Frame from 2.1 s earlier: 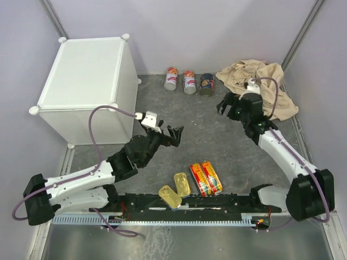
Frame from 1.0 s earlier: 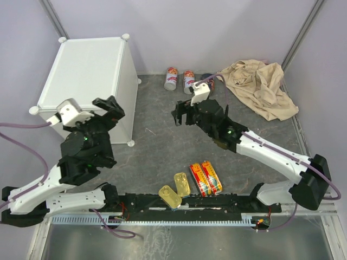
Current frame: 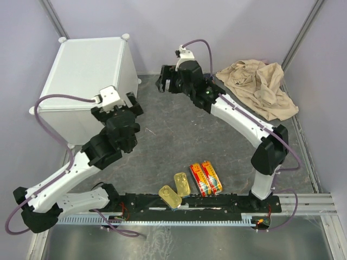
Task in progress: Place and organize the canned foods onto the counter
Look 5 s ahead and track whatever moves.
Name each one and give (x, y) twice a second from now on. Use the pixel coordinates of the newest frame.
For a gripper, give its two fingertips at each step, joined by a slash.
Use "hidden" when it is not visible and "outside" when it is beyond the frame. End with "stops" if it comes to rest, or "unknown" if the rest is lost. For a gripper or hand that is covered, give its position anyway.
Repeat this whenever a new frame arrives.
robot's left gripper: (108, 107)/(130, 97) (126, 90)/(146, 84) (110, 93)/(129, 84) (125, 90)/(144, 85) (158, 84)/(178, 82) (165, 87)/(182, 84) (160, 83)/(175, 79) (162, 82)/(177, 78) (162, 84)/(176, 80) (164, 86)/(175, 83) (164, 89)/(175, 87)
robot's right gripper: (157, 83)/(173, 82) (164, 72)/(180, 73) (169, 79)/(183, 79) (170, 81)/(184, 81) (193, 80)/(209, 82) (209, 86)/(225, 90) (209, 86)/(224, 91) (207, 87)/(222, 91) (207, 87)/(221, 91) (206, 89)/(220, 93) (206, 91)/(220, 95)

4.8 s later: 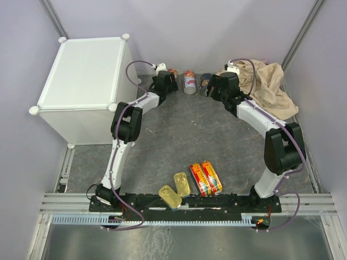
white can with red-orange label: (171, 80) (171, 85) (175, 96) (190, 113) (213, 124) (220, 126) (223, 127) stops
robot's left gripper: (165, 87)/(176, 85) (163, 92)/(175, 90) (168, 92)/(180, 91) (186, 105)/(198, 109) (209, 115)/(221, 123) (216, 118)/(227, 125) (220, 114)/(235, 124) (212, 106)/(228, 115) (189, 83)/(207, 84) (182, 87)/(197, 85) (182, 88)/(197, 85)
robot's right gripper: (206, 90)/(220, 94) (206, 93)/(220, 96) (211, 96)/(225, 100) (222, 101)/(239, 105) (239, 102)/(257, 109) (246, 102)/(265, 110) (246, 103)/(264, 110) (246, 101)/(265, 109) (243, 99)/(261, 107) (235, 94)/(252, 101) (231, 93)/(247, 100)

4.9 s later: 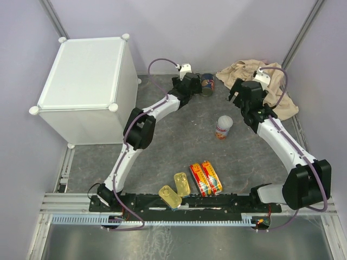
white can with red-orange label: hidden hidden (189, 82) hidden hidden (190, 124) (191, 133) stops
robot's left gripper: (182, 89)/(197, 86) (182, 91)/(197, 87) (184, 89)/(195, 86) (180, 96)/(191, 94) (179, 101)/(191, 99) (194, 101)/(197, 101) (191, 107)/(196, 107) (182, 98)/(196, 98) (179, 97)/(193, 97) (183, 98)/(196, 97) (180, 97)/(193, 96)
robot's right gripper: (232, 93)/(249, 100) (230, 91)/(246, 98) (229, 91)/(245, 98) (229, 89)/(245, 96) (231, 92)/(248, 99) (230, 99)/(247, 105) (226, 102)/(242, 108) (211, 85)/(226, 90) (204, 74)/(218, 79) (204, 78)/(218, 82) (202, 81)/(214, 84)

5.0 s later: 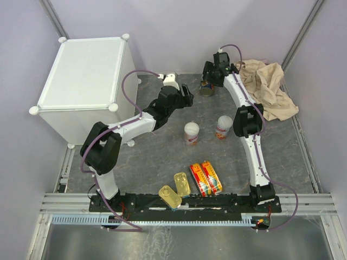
dark blue can: (207, 84) (207, 88) (208, 97) (208, 106) (208, 103) (207, 108) (202, 117) (201, 118) (199, 118) (196, 115) (195, 113)
robot's left gripper: (180, 97)/(193, 96) (180, 102)/(192, 100) (179, 103)/(192, 101) (181, 105)/(193, 103) (184, 101)/(196, 98) (186, 90)/(197, 85) (190, 101)/(199, 96) (179, 107)/(188, 100) (175, 102)/(184, 96) (176, 102)/(185, 95) (182, 94)/(191, 88)
robot's right gripper: (202, 81)/(214, 84) (202, 82)/(212, 85) (204, 94)/(215, 96) (204, 102)/(215, 103) (204, 99)/(216, 100) (202, 106)/(214, 105) (205, 95)/(207, 95) (194, 101)/(205, 100) (191, 111)/(203, 110) (188, 107)/(199, 106) (186, 107)/(198, 106)

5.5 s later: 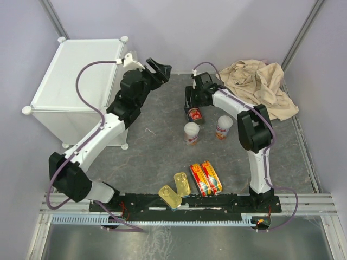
dark blue can: (194, 113) (204, 111) (205, 101) (204, 99) (204, 99) (204, 99) (204, 99) (205, 99) (220, 105) (232, 115) (234, 115)
robot's left gripper: (158, 74)/(170, 67) (139, 78)/(154, 71) (129, 74)/(145, 66) (131, 75)/(148, 66) (135, 75)/(151, 67) (138, 74)/(154, 67) (139, 75)/(155, 68) (139, 78)/(155, 71) (138, 81)/(154, 73) stops
robot's right gripper: (187, 106)/(198, 105) (200, 103)/(212, 102) (218, 83)/(220, 84) (203, 84)/(216, 84) (197, 92)/(213, 91) (199, 92)/(215, 91) (197, 96)/(213, 95) (200, 96)/(214, 95) (215, 103)/(229, 103) (227, 110)/(243, 113) (228, 104)/(246, 108)

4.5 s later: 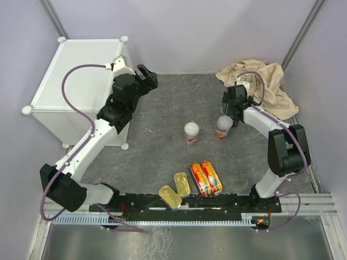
white cube cabinet: (84, 93) (84, 93) (84, 93) (84, 93) (84, 93) (84, 93) (84, 93) (84, 93) (84, 93) (86, 94) (93, 94)
robot's left gripper: (139, 82)/(155, 74) (137, 81)/(152, 73) (119, 76)/(135, 65) (98, 84)/(114, 71) (78, 98)/(93, 84) (77, 102)/(91, 88) (77, 102)/(91, 89) (79, 103)/(94, 90) (78, 103)/(93, 90) (80, 104)/(94, 91) (82, 104)/(96, 92)
robot's right gripper: (227, 110)/(243, 112) (228, 104)/(246, 108) (216, 81)/(236, 84) (152, 97)/(169, 95) (112, 109)/(127, 107) (100, 108)/(113, 109) (99, 112)/(110, 113) (99, 113)/(107, 114) (102, 114)/(106, 115) (110, 113)/(114, 113) (126, 109)/(129, 110)

